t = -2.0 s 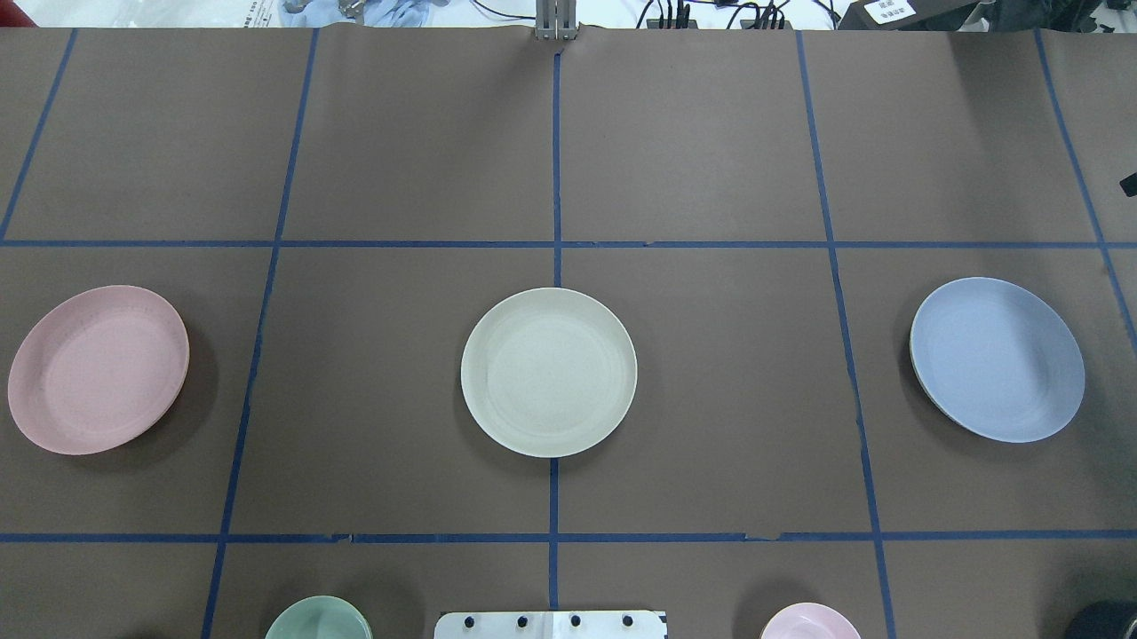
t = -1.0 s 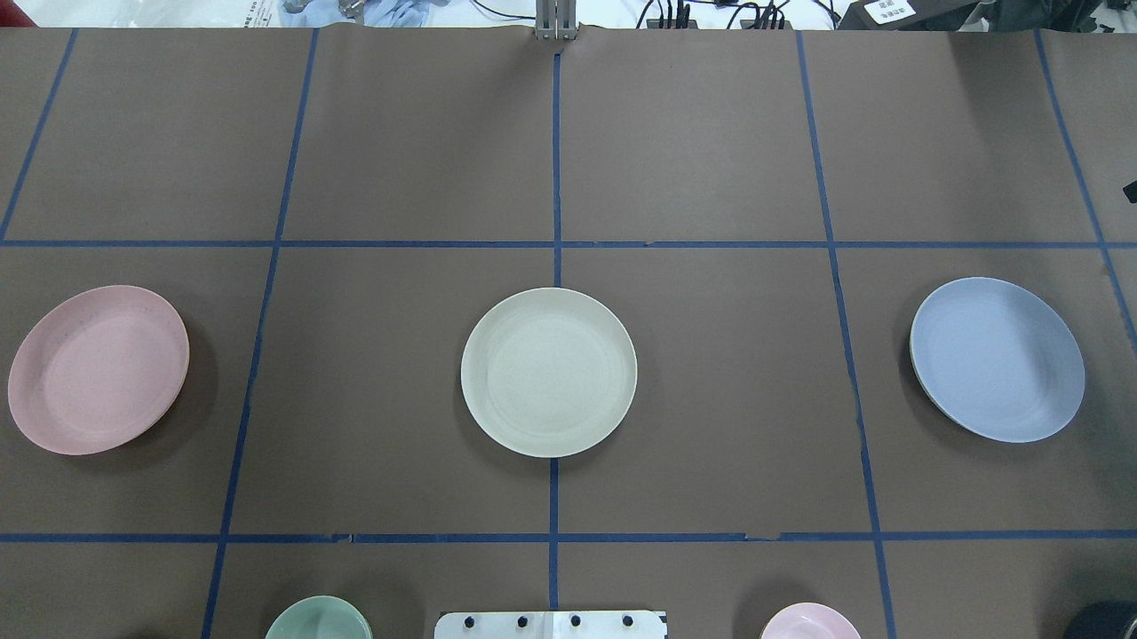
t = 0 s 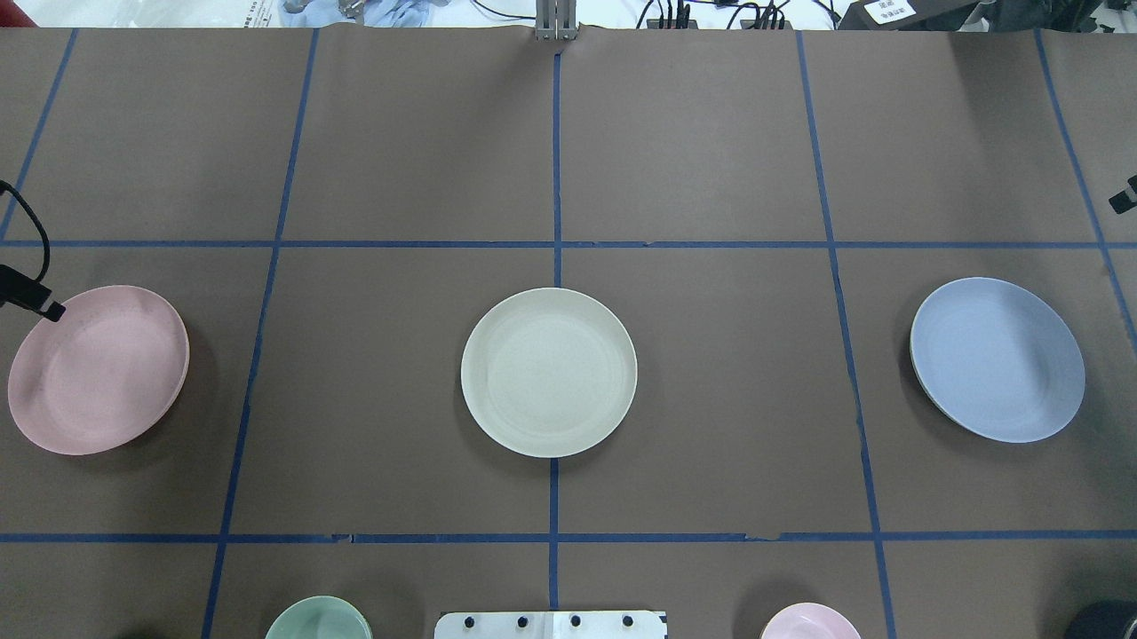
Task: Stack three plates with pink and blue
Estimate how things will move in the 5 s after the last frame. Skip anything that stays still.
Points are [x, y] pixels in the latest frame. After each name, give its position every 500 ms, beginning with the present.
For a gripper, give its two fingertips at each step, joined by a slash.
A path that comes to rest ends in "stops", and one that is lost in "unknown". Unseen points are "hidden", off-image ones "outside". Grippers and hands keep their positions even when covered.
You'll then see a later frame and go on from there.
pink plate: [98, 369] [98, 369] [112, 368] [166, 352] [301, 311] [473, 326] [530, 361] [544, 371] stops
robot's left gripper: [11, 301]/[61, 314] [27, 327]/[74, 342] [53, 346]/[69, 351] [86, 335]/[92, 336] [188, 293]/[192, 293] [386, 321]/[390, 320] [442, 353]/[455, 350] [411, 328]/[465, 310] [356, 273]/[414, 246] [348, 263]/[406, 235] [345, 263]/[402, 235]
robot's right gripper: [1115, 206]/outside [1111, 212]/outside [1108, 214]/outside [1107, 213]/outside [1106, 210]/outside [1105, 210]/outside [1101, 214]/outside [1082, 224]/[1131, 207] [1051, 281]/[1094, 258] [1036, 315]/[1079, 296] [1034, 329]/[1064, 316]

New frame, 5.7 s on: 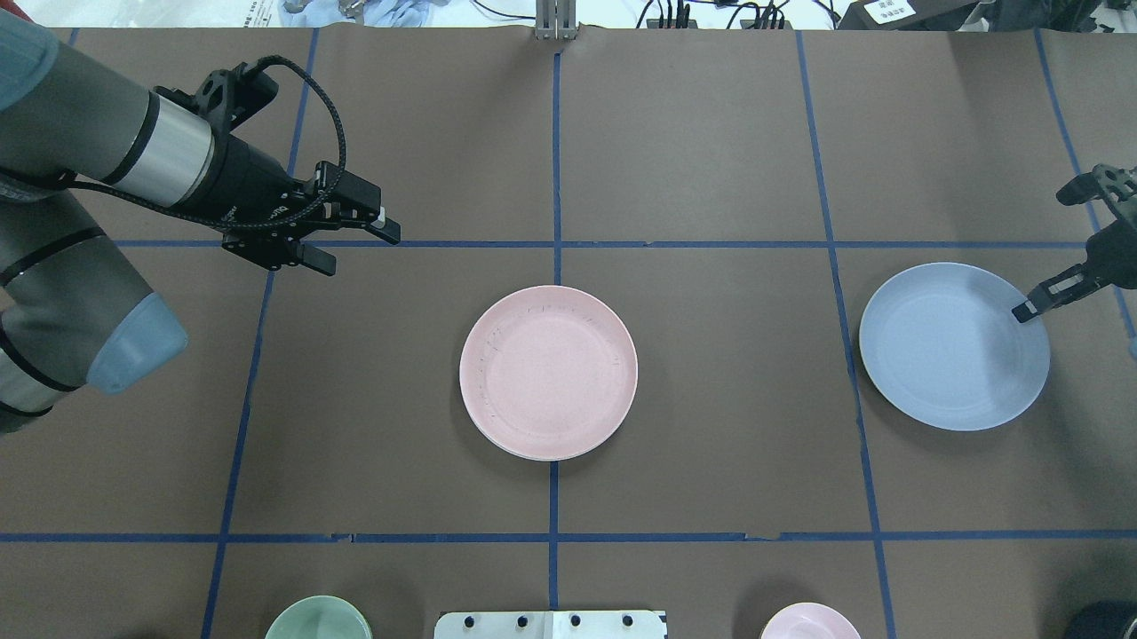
blue plate: [954, 346] [829, 308] [665, 321] [548, 360] [551, 373] stops
robot's left gripper: [337, 265]/[394, 237] [313, 260]/[369, 230] [296, 246]/[352, 215] [291, 241]/[348, 209] [292, 241]/[348, 209] [254, 243]/[310, 223] [114, 221]/[169, 228] outside/[17, 201] outside outside outside
robot's right gripper: [1017, 316]/[1020, 315] [927, 290]/[930, 290] [701, 324]/[704, 325] [633, 366]/[637, 367] [620, 370]/[658, 378] [699, 323]/[760, 337] [865, 288]/[925, 285] [1017, 250]/[1076, 244] [1092, 240]/outside [1096, 240]/outside [1102, 245]/outside

